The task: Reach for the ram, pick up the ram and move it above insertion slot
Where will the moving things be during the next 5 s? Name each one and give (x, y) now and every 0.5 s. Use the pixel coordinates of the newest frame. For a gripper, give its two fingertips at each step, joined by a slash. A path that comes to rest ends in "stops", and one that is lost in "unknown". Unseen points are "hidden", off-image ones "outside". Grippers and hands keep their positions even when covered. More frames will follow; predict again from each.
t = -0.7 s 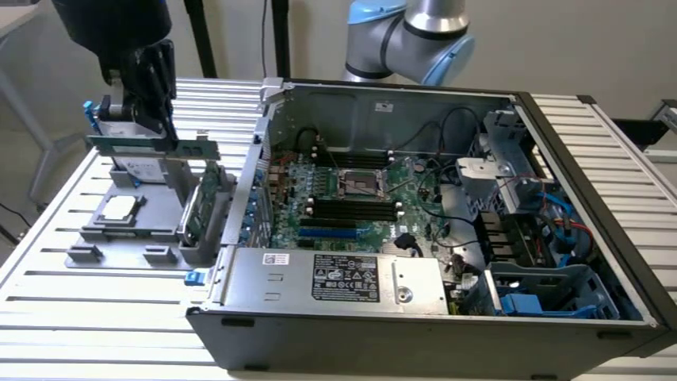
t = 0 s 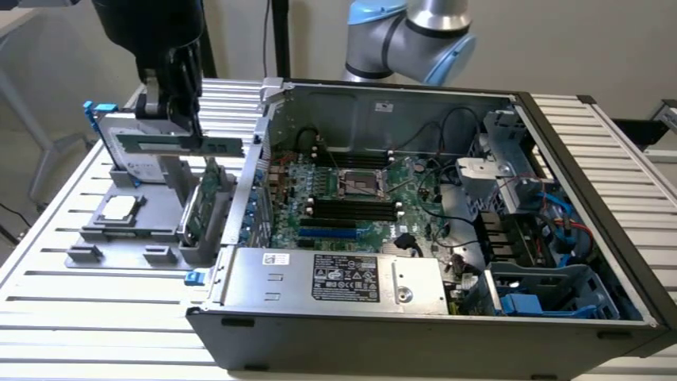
green RAM stick: (181, 145) (199, 144) (218, 142) (238, 140) (257, 138) (275, 137) (293, 134) (309, 131) (322, 128) (331, 124) (340, 120)
gripper: (191, 142)/(190, 145) (209, 141)/(208, 143) (227, 139)/(227, 141) (247, 137)/(247, 139) (266, 136)/(266, 138) (285, 134)/(285, 136) (302, 131)/(302, 133) (319, 129)/(319, 131) (333, 125)/(334, 127) (343, 120)/(343, 122) (351, 115)/(351, 117)

